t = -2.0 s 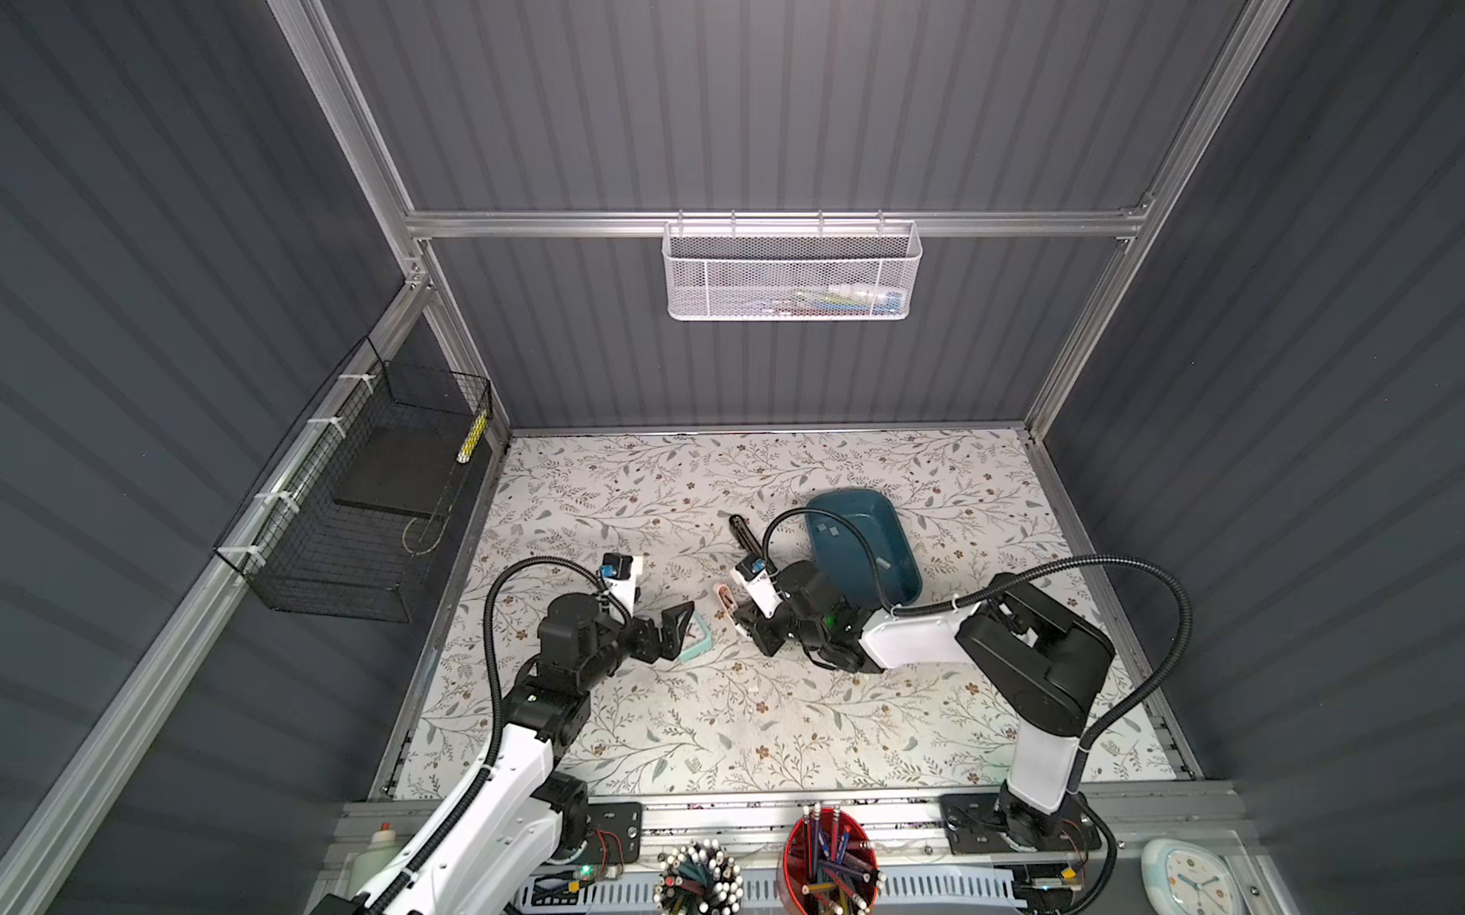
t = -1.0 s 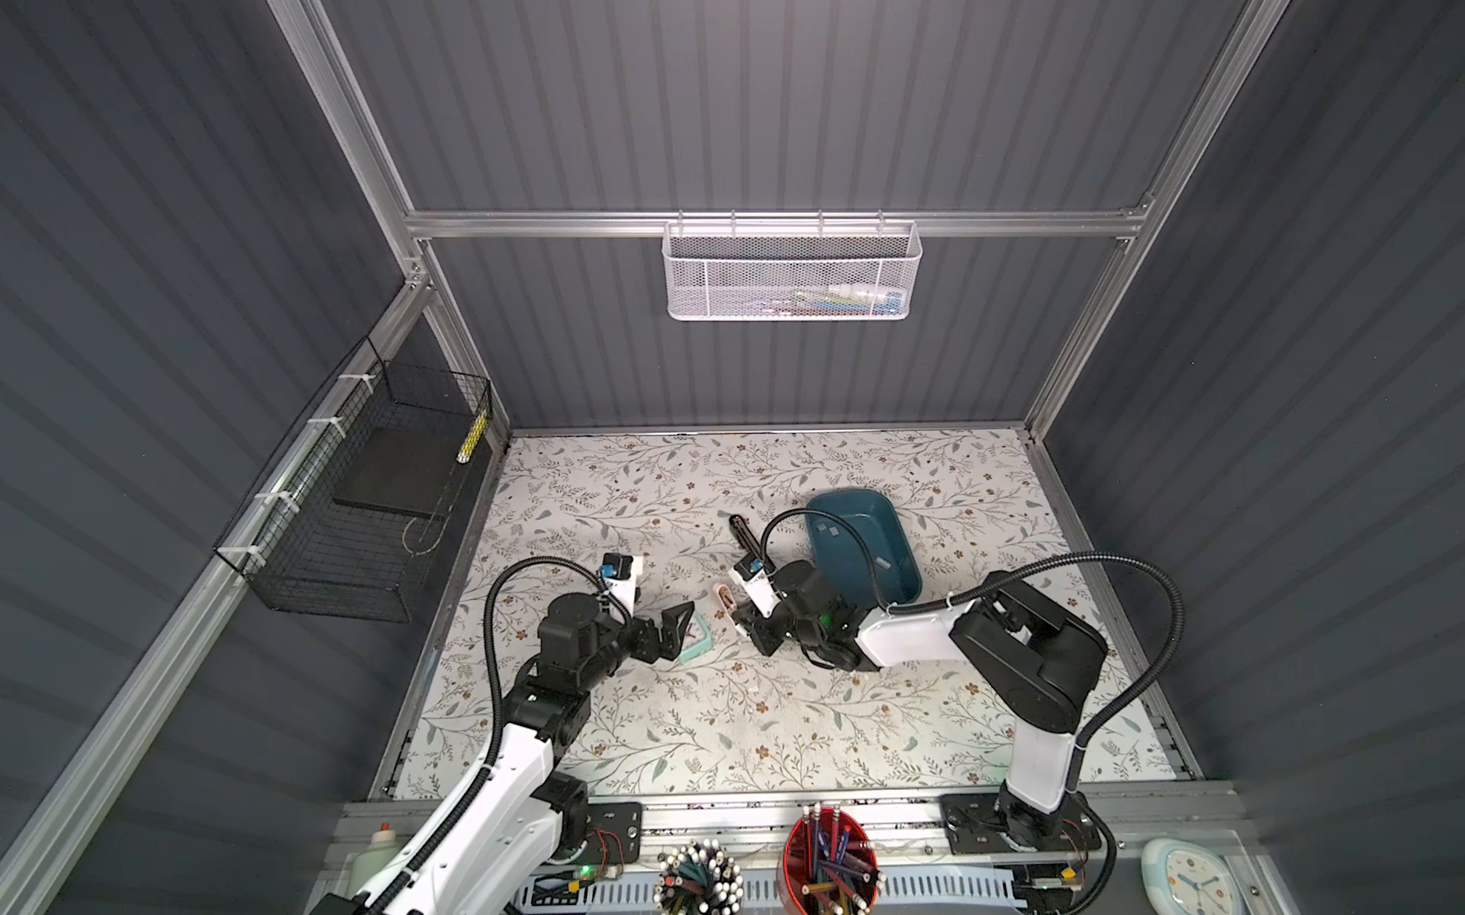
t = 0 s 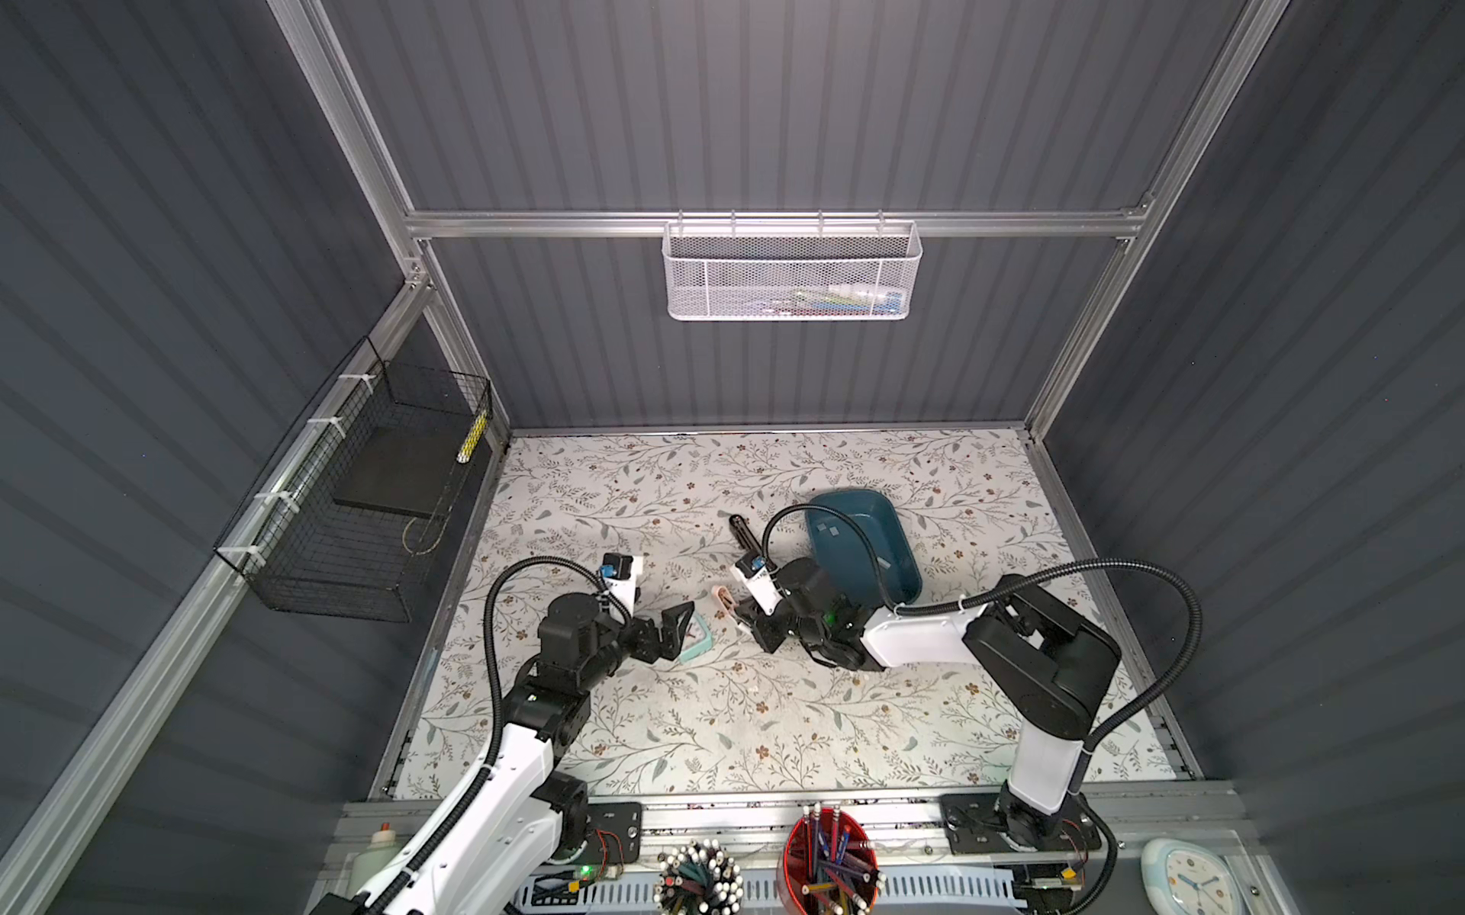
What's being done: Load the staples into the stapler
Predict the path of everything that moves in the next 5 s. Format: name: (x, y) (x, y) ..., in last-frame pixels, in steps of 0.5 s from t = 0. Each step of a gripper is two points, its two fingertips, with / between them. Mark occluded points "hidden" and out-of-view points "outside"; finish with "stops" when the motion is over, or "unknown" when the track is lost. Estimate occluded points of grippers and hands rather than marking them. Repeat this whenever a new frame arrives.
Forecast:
robot's left gripper: (641, 591)/(691, 605) (641, 591)/(691, 605) (641, 591)/(691, 605) (641, 591)/(691, 606) (641, 591)/(691, 606) (641, 591)/(691, 606) (641, 591)/(692, 606) (639, 578)/(690, 581) (666, 550)/(712, 551) (674, 558)/(718, 560) (682, 559)/(724, 562)
robot's right gripper: (736, 610)/(740, 607) (738, 613)/(741, 610) (738, 614)/(742, 611) (738, 619)/(741, 616) (738, 619)/(742, 616) (739, 626)/(749, 617) (743, 632)/(757, 619) (738, 618)/(756, 600) (743, 647)/(763, 626) (744, 657)/(762, 640) (745, 642)/(765, 627)

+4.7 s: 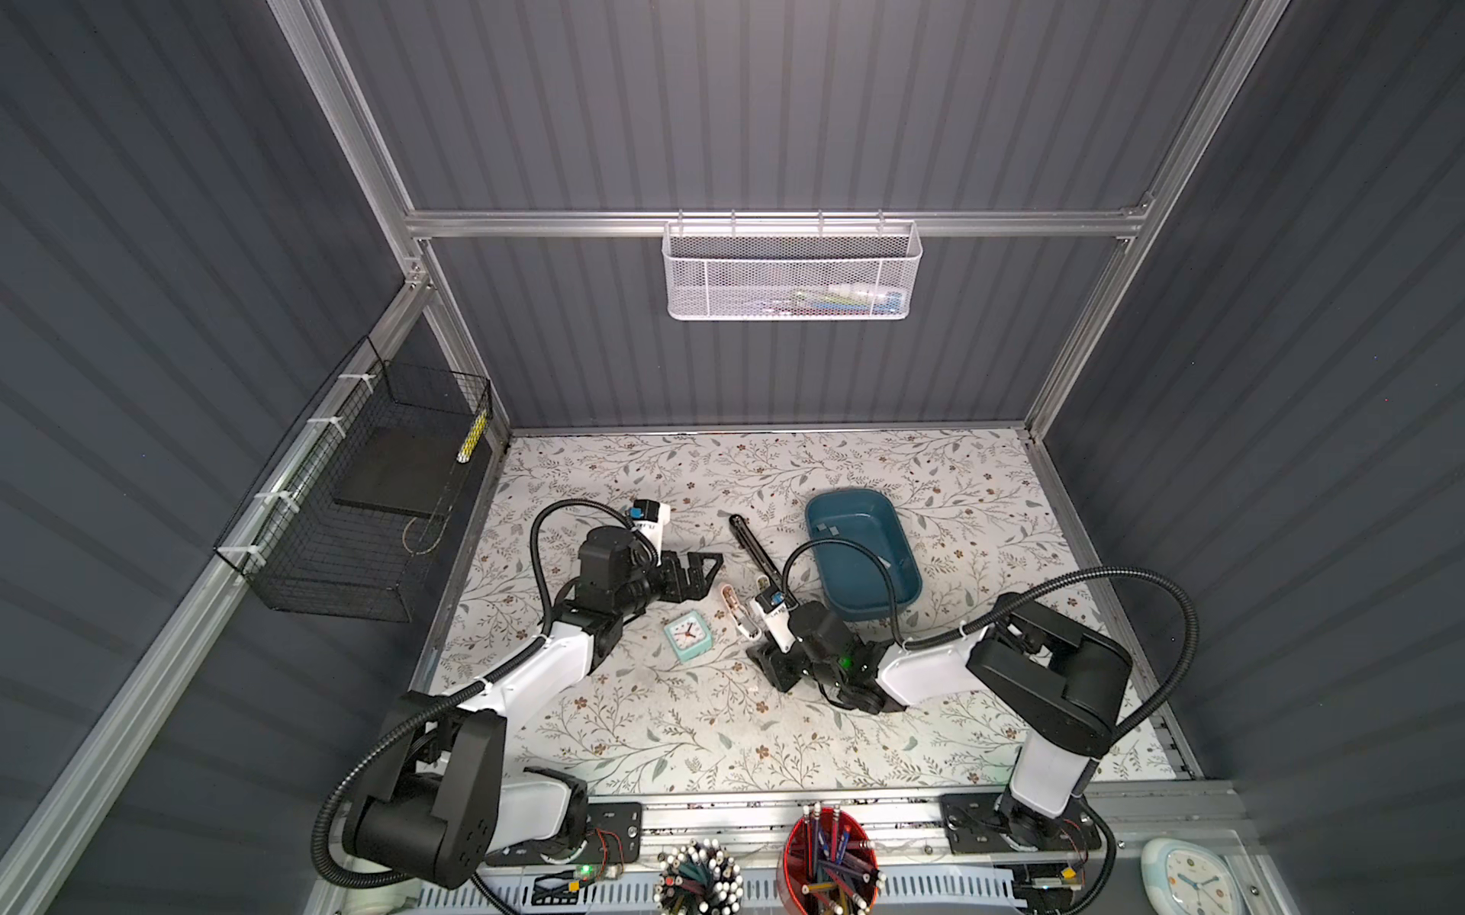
robot's left gripper: (678, 556)/(721, 559) (684, 562)/(726, 565) (699, 565)/(727, 567) (709, 580)/(729, 581) (748, 608)/(758, 613) (743, 610)/(753, 615) (743, 607)/(752, 611) (739, 605)/(747, 609) stops
robot's right gripper: (748, 654)/(766, 638) (741, 636)/(758, 622) (742, 637)/(752, 628) (741, 636)/(750, 628) (739, 636)/(749, 628) (746, 651)/(761, 637) (746, 628)/(760, 615) (743, 635)/(753, 626) (748, 642)/(759, 632) (735, 620)/(745, 613) (738, 629)/(746, 623)

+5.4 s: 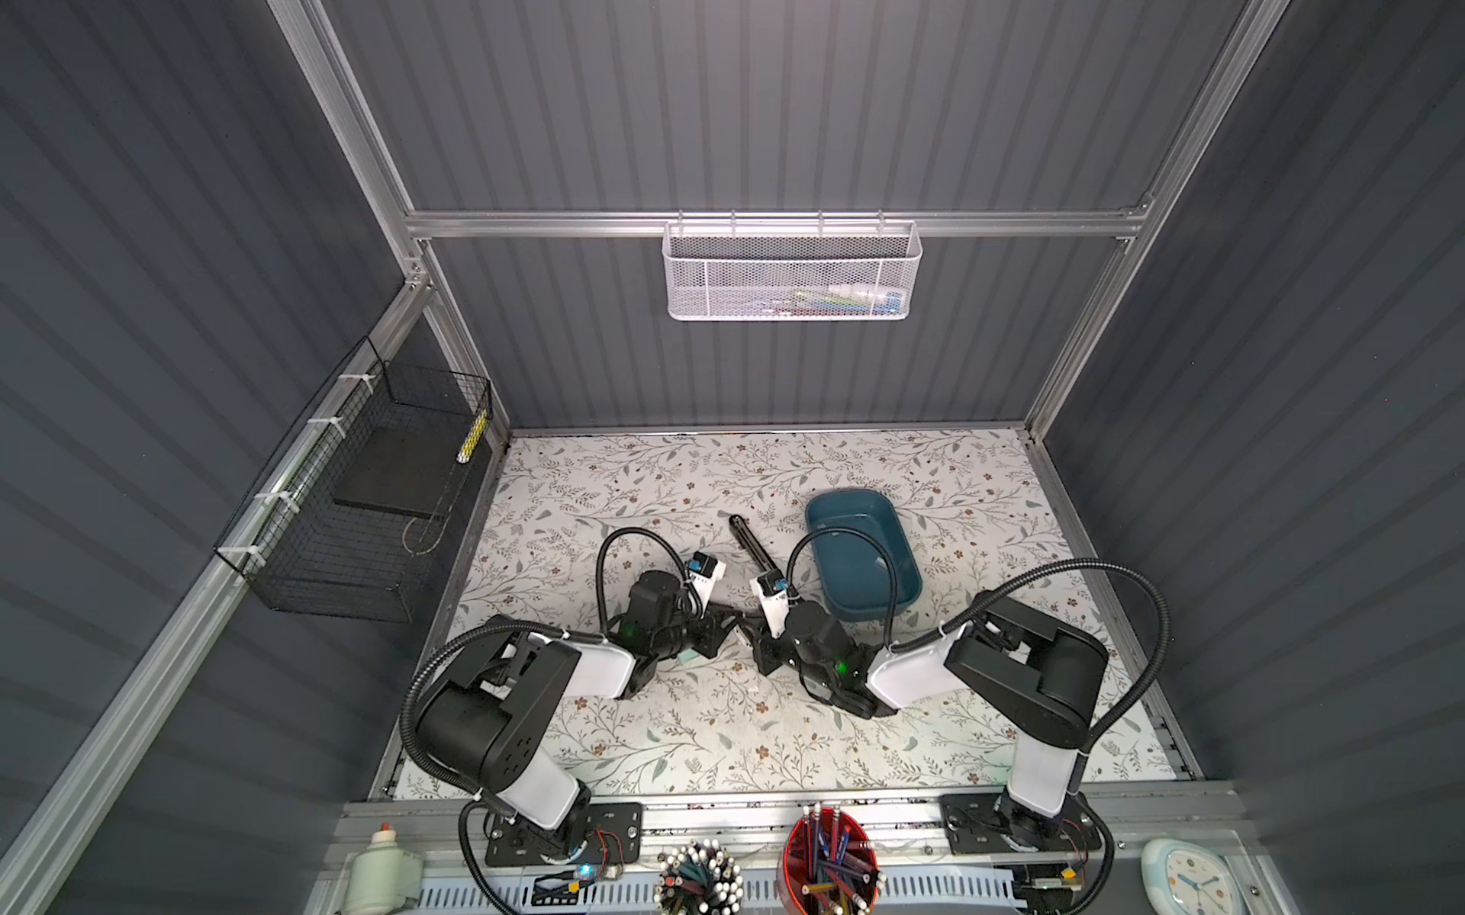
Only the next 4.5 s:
robot's left gripper: (734, 613)/(743, 617) (733, 612)/(745, 618) (738, 580)/(757, 590) (739, 580)/(762, 592) (738, 581)/(761, 592) (750, 580)/(770, 586) (763, 581)/(780, 589) (771, 604)/(780, 611) stops
robot's right gripper: (739, 627)/(747, 622) (740, 627)/(751, 621) (755, 627)/(772, 615) (779, 645)/(801, 632) (765, 630)/(784, 619) (767, 629)/(780, 622) (767, 629)/(778, 622) (766, 631)/(779, 623) (777, 635)/(796, 623) (777, 618)/(790, 609)

